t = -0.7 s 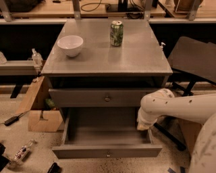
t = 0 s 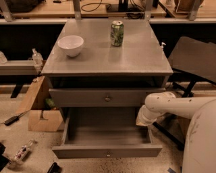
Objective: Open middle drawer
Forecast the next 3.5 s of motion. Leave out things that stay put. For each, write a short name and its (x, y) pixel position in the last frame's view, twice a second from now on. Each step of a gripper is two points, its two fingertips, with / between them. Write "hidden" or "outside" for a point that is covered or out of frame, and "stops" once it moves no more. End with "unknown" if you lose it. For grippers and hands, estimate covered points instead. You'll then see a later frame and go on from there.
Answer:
robot gripper: (137, 124)/(141, 125) (134, 130)/(138, 131) (131, 136)/(135, 137) (129, 141)/(132, 142) (128, 144)/(131, 146) stops

